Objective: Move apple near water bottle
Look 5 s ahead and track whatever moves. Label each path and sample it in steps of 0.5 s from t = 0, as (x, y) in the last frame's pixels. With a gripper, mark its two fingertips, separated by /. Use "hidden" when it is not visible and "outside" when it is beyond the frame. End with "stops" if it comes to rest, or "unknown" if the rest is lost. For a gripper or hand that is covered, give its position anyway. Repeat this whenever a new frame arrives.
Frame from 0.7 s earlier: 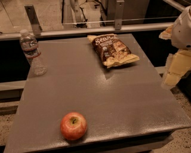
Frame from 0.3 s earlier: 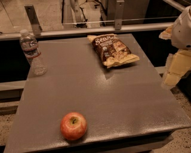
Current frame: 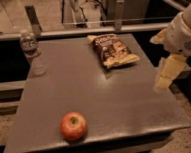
red apple: (74, 126) (74, 126) (74, 126) (74, 126) (74, 126) (73, 127) (72, 129) (81, 117) (90, 104) (102, 90) (100, 83)
robot gripper: (151, 41)/(157, 90) (124, 55)/(133, 107) (106, 70)/(114, 125) (91, 85)/(99, 145) (82, 94)/(88, 152) (75, 104)/(79, 151) (67, 119)/(69, 147) (77, 107)/(77, 133) (87, 95)/(85, 120) (100, 80)/(98, 104) (98, 74)/(96, 96)

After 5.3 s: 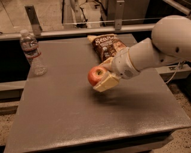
red apple: (98, 76) (92, 68) (89, 62) (77, 62) (68, 61) (61, 59) (58, 61) (58, 62) stops
robot gripper: (96, 68)/(94, 88) (90, 61)/(88, 79) (87, 55)/(85, 72) (76, 56)/(73, 71) (67, 55)/(65, 70) (60, 54)/(59, 68) (58, 54)/(56, 69) (57, 56)/(55, 71) (57, 56)/(55, 71) (58, 54)/(59, 75) (64, 52)/(64, 76)

